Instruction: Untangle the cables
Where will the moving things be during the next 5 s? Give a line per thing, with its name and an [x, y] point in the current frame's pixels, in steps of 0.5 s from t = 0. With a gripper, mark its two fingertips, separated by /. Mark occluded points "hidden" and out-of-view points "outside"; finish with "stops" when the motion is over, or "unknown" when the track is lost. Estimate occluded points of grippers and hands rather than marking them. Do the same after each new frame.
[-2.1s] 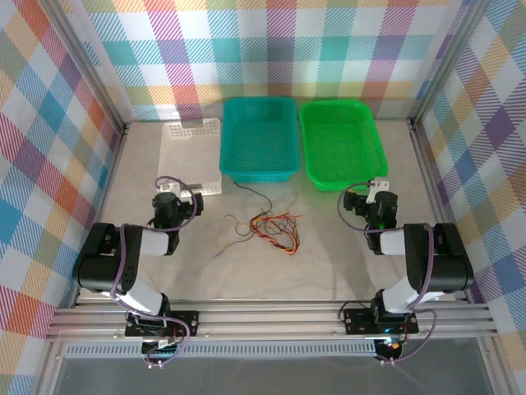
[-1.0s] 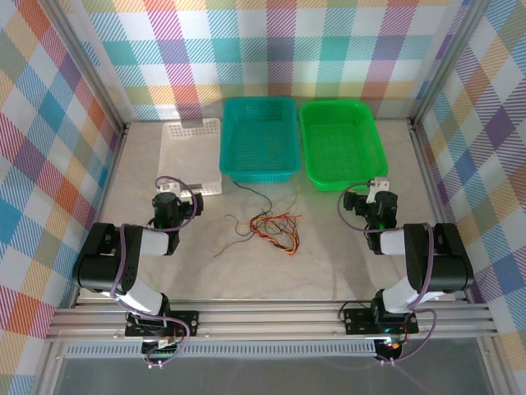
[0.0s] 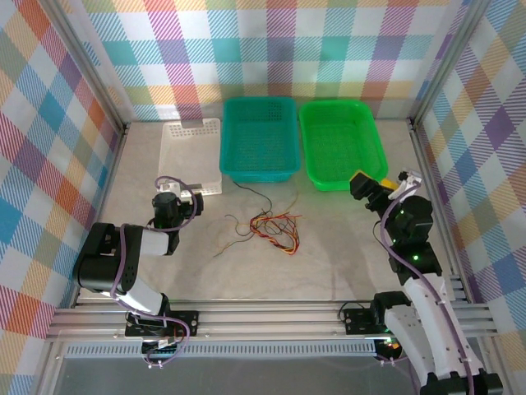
red cable: [273, 230] [273, 230] [273, 230] [273, 230] [273, 230] [272, 230] [268, 224] [263, 225] [263, 228] stops
robot's left gripper: [167, 197]/[194, 194] [165, 194]/[193, 191] [156, 184]/[184, 175] [155, 207]/[179, 189] [166, 234]/[188, 215] [176, 241]/[197, 225] [196, 244]/[217, 231] [208, 232]/[230, 221] [228, 224]/[243, 217] [235, 234]/[248, 231] [235, 229]/[236, 229]
robot's right gripper: [357, 172]/[381, 180] [301, 216]/[328, 218] [289, 241]/[312, 239] [289, 242]/[305, 241] [289, 237]/[299, 237] [294, 235]/[295, 235] [293, 233]/[294, 233] [289, 226]/[290, 226] [286, 229]/[287, 229] stops

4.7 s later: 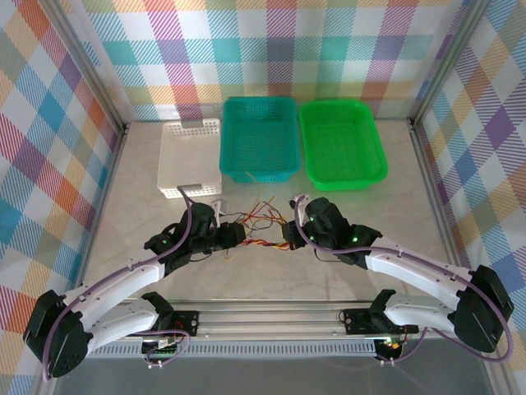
tangled red, yellow and black cable bundle: [262, 226] [260, 228] [260, 227] [264, 223] [265, 218] [267, 213] [269, 211] [273, 207] [278, 200] [282, 197] [283, 199]
red cable: [263, 228] [259, 229] [259, 230] [262, 226] [263, 220] [264, 214] [265, 213] [269, 210] [273, 204] [277, 201] [278, 203]
robot's left gripper: [238, 234]/[245, 232] [231, 227]/[232, 227] [226, 227]/[226, 227] [224, 220]/[224, 220] [233, 211]/[233, 210] [236, 210]/[237, 210] [241, 213]/[241, 213] [240, 202]/[240, 201] [244, 203]/[244, 202] [248, 205]/[248, 205] [251, 208]/[251, 208]
robot's right gripper: [282, 228]/[283, 227] [285, 226]/[286, 226] [293, 229]/[294, 229] [301, 224]/[310, 224] [285, 234]/[300, 232] [282, 237]/[293, 237] [288, 228]/[295, 228] [285, 228]/[293, 226] [283, 221]/[294, 217] [287, 209]/[296, 208] [290, 203]/[298, 203]

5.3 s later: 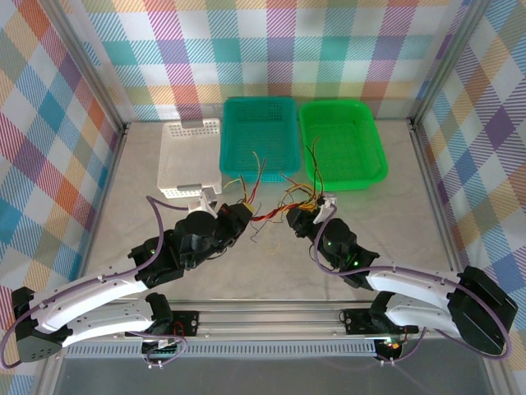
tangled red, yellow and black cable bundle: [282, 199] [282, 200] [282, 200] [269, 215] [266, 226] [273, 227] [286, 225] [294, 225] [294, 226] [301, 226] [296, 227]
red cable: [278, 203] [277, 203] [277, 203] [263, 218] [260, 228] [269, 229] [284, 228] [293, 228] [295, 229] [301, 230] [296, 231]
robot's left gripper: [251, 209]/[252, 209] [251, 208]/[252, 208] [243, 205]/[243, 205] [216, 214]/[216, 213] [207, 222]/[208, 221] [221, 229]/[222, 229] [255, 217]/[255, 217] [266, 205]/[267, 205] [257, 199]/[268, 198] [251, 213]/[264, 206] [268, 220]/[273, 216]
robot's right gripper: [290, 204]/[297, 204] [289, 200]/[289, 200] [304, 204]/[304, 204] [338, 216]/[338, 216] [340, 219]/[340, 219] [323, 218]/[333, 219] [301, 214]/[317, 208] [281, 233]/[295, 220] [288, 226]/[289, 224] [287, 226]/[289, 225] [282, 229]/[283, 228]

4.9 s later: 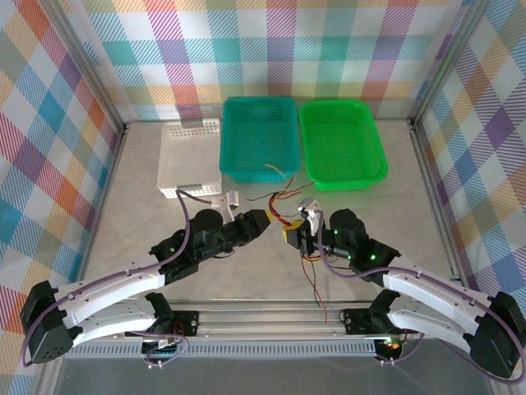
tangled red, yellow and black cable bundle: [297, 227] [291, 228] [290, 233] [293, 235] [296, 235] [296, 227] [302, 213] [303, 207] [301, 207] [308, 206] [311, 199]
red cable: [297, 230] [292, 231] [291, 235] [290, 239] [292, 237] [292, 234] [299, 221] [301, 216] [299, 216] [307, 215] [308, 207]
robot's left gripper: [266, 220]/[272, 216] [268, 218]/[272, 214] [270, 214]/[270, 214] [280, 210]/[280, 210] [288, 211]/[288, 211] [289, 212]/[289, 212] [281, 210]/[286, 215] [290, 219]/[299, 225] [298, 219]/[301, 221] [294, 220]/[294, 220] [292, 243]/[300, 250]
robot's right gripper: [283, 229]/[284, 228] [276, 232]/[277, 230] [275, 233]/[280, 227] [284, 207]/[298, 199] [279, 194]/[289, 194] [285, 193]/[285, 193] [301, 183]/[302, 183] [295, 180]/[295, 180] [293, 182]/[293, 182] [304, 179]/[304, 179] [307, 170]/[308, 170]

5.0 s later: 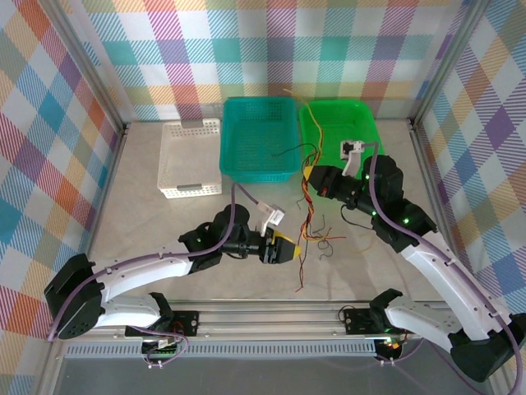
tangled red, yellow and black cable bundle: [311, 199] [307, 201] [305, 203] [309, 212] [305, 229] [302, 231] [302, 231] [301, 230] [294, 224] [258, 223] [265, 226]
red cable: [308, 207] [305, 209] [303, 211] [307, 218] [302, 233] [298, 232] [298, 232] [296, 230] [288, 222] [250, 225] [256, 230]
robot's left gripper: [292, 244]/[300, 250] [293, 254]/[300, 261] [298, 251]/[299, 251] [296, 248]/[296, 248] [293, 239]/[293, 239] [290, 236]/[290, 236] [290, 236]/[290, 236] [290, 236]/[290, 236] [277, 224]/[277, 224] [238, 214]/[238, 214] [249, 221]/[249, 221]
robot's right gripper: [307, 170]/[308, 170] [305, 168]/[305, 168] [301, 175]/[301, 175] [306, 186]/[307, 186] [301, 192]/[318, 198] [307, 212]/[317, 217] [307, 209]/[312, 211] [308, 210]/[309, 210] [317, 208]/[318, 208] [338, 207]/[339, 208] [290, 222]/[298, 222]

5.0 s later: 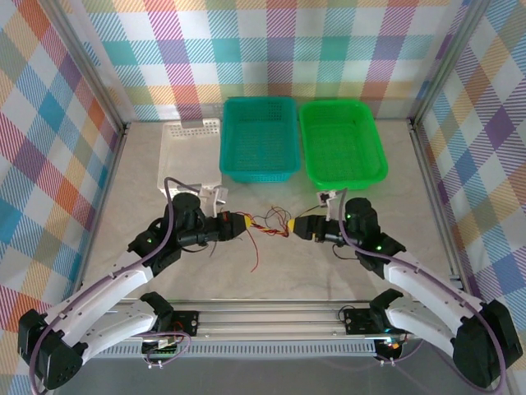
tangled red, yellow and black cable bundle: [265, 226] [263, 227] [260, 231] [258, 233] [256, 236] [255, 241] [255, 242] [255, 235] [268, 234] [289, 238] [295, 239]
red cable: [256, 230] [254, 230] [251, 235] [250, 238] [247, 239] [244, 246] [243, 247] [240, 240] [222, 234] [193, 227] [167, 210]
robot's left gripper: [249, 221]/[249, 221] [244, 218]/[244, 218] [240, 225]/[240, 225] [239, 231]/[239, 231] [236, 233]/[236, 233] [231, 243]/[231, 243] [231, 244]/[231, 244] [226, 244]/[226, 244] [213, 244]/[213, 244] [190, 235]/[190, 235] [132, 210]/[132, 210]
robot's right gripper: [290, 222]/[298, 221] [292, 218]/[304, 220] [284, 222]/[293, 227] [269, 225]/[274, 229] [276, 226]/[277, 226] [274, 225]/[285, 230] [266, 233]/[275, 236] [281, 231]/[281, 231] [314, 217]/[315, 217] [354, 218]/[355, 218] [363, 226]/[364, 227]

